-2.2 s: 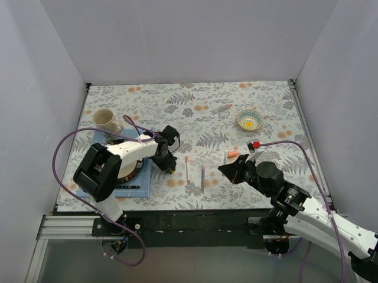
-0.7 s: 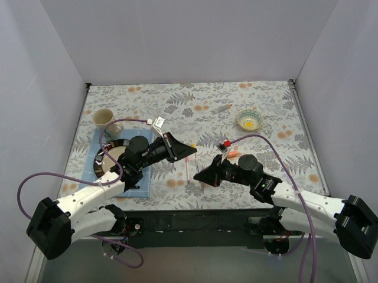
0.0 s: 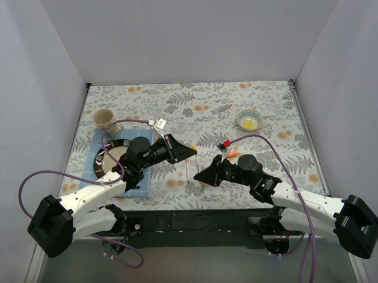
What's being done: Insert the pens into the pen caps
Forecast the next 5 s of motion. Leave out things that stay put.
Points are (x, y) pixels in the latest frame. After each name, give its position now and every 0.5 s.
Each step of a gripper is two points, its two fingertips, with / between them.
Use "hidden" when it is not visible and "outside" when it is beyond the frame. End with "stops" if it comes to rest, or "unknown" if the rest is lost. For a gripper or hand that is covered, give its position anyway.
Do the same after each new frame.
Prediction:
thin white pen: (197, 167) (197, 167) (196, 167) (195, 167) (196, 166) (196, 165) (197, 162) (198, 157) (198, 160) stops
robot's left gripper: (195, 151)/(196, 151) (195, 151)/(196, 150) (194, 151)/(195, 151) (194, 152)/(195, 152) (195, 153)/(196, 153) (195, 153)/(196, 154) (197, 154)/(198, 154) (196, 156)/(204, 159) (199, 143)/(208, 148) (200, 143)/(207, 147) (198, 141)/(205, 144)
robot's right gripper: (195, 176)/(195, 176) (194, 176)/(194, 176) (193, 177)/(193, 176) (193, 177)/(193, 177) (193, 175)/(193, 175) (196, 174)/(196, 174) (195, 172)/(196, 172) (194, 165)/(194, 165) (193, 168)/(193, 168) stops

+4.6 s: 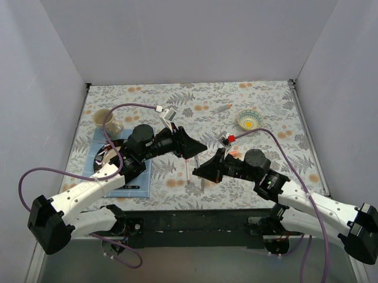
yellow pen cap: hidden hidden (195, 147) (195, 143) (197, 141) (200, 141) (204, 151) (199, 154) (196, 159) (195, 163) (195, 163)
thin white pen: (197, 162) (198, 161) (198, 161) (199, 156) (201, 154) (204, 153) (207, 164) (200, 166) (194, 170) (192, 174) (192, 174)
robot's left gripper: (199, 143)/(207, 147) (199, 141)/(204, 144) (201, 144)/(202, 144) (199, 137)/(200, 137) (201, 135)/(202, 135) (205, 134)/(205, 135) (209, 144)/(210, 144) (203, 139)/(206, 139) (194, 159)/(199, 158) (197, 122)/(211, 123) (205, 113)/(217, 115)
robot's right gripper: (193, 170)/(193, 170) (193, 170)/(194, 170) (196, 168)/(196, 168) (196, 162)/(196, 162) (199, 157)/(199, 157) (201, 157)/(201, 157) (209, 154)/(214, 148) (215, 162)/(224, 153) (214, 162)/(224, 154) (215, 161)/(226, 156) (219, 162)/(229, 156)

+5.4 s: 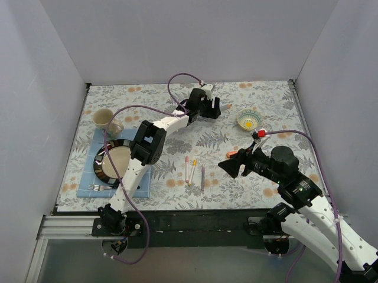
grey highlighter with orange tip: (223, 108) (223, 108) (225, 110) (213, 125) (201, 140) (202, 144) (205, 147) (207, 151) (209, 149) (208, 150) (194, 141)
robot's left gripper: (209, 110)/(220, 113) (212, 109)/(220, 113) (221, 113)/(224, 116) (209, 128)/(213, 130) (196, 147)/(201, 149) (198, 148)/(202, 150) (203, 150)/(207, 151) (203, 147)/(209, 151) (210, 154)/(212, 159) (214, 158)/(214, 159) (192, 146)/(194, 148)
robot's right gripper: (219, 163)/(230, 156) (219, 163)/(230, 156) (221, 165)/(231, 157) (223, 161)/(234, 157) (220, 146)/(233, 150) (211, 139)/(221, 145) (208, 139)/(210, 140) (204, 140)/(205, 140) (204, 143)/(204, 142) (204, 144)/(204, 143) (208, 140)/(217, 127)

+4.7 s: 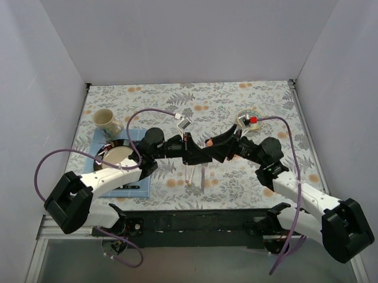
grey highlighter with orange tip: (207, 151) (184, 135) (181, 139) (179, 141) (179, 140) (178, 138) (183, 146) (198, 156) (198, 152) (198, 149) (198, 149)
orange highlighter cap: hidden (232, 154) hidden hidden (232, 154) (231, 154) hidden (201, 124) (200, 129) (200, 134) (199, 137)
robot's left gripper: (211, 157)/(212, 159) (188, 143)/(190, 144) (184, 148)/(186, 150) (182, 146)/(184, 148) (182, 145)/(184, 147) (181, 144)/(183, 146) (187, 155)/(189, 156) (201, 163)/(203, 164) (201, 158)/(203, 159) (201, 156)/(204, 157) (201, 153)/(203, 154)
robot's right gripper: (203, 148)/(206, 140) (210, 137)/(218, 125) (229, 159)/(231, 147) (231, 161)/(231, 151) (230, 156)/(230, 153) (228, 156)/(229, 153) (213, 126)/(216, 125) (199, 125)/(203, 125) (199, 131)/(202, 131) (198, 133)/(202, 132) (197, 136)/(200, 136)

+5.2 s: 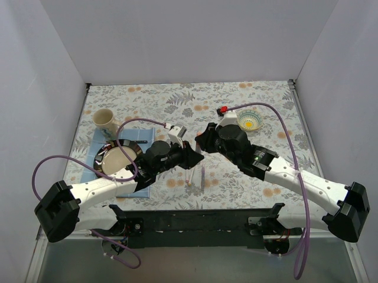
grey highlighter with orange tip: (198, 149) (198, 152) (196, 147) (194, 139) (193, 140) (193, 148) (193, 152) (194, 156) (187, 163) (179, 173) (183, 178)
orange highlighter cap: (198, 137) (200, 141) (197, 136) (193, 129) (191, 131) (192, 138) (193, 142) (195, 146) (188, 153) (179, 163) (184, 167)
robot's left gripper: (201, 154)/(203, 155) (200, 156)/(203, 157) (195, 156)/(198, 157) (195, 120)/(198, 121) (199, 144)/(200, 147) (199, 157)/(199, 160) (197, 160)/(198, 162) (198, 161)/(199, 164) (183, 160)/(186, 160) (175, 179)/(179, 178) (169, 166)/(185, 164)
robot's right gripper: (197, 138)/(200, 138) (196, 143)/(200, 142) (192, 150)/(196, 150) (191, 175)/(191, 175) (201, 145)/(212, 140) (183, 134)/(195, 126) (182, 140)/(184, 138) (189, 140)/(191, 139) (213, 139)/(228, 132) (219, 146)/(235, 140) (220, 148)/(237, 142)

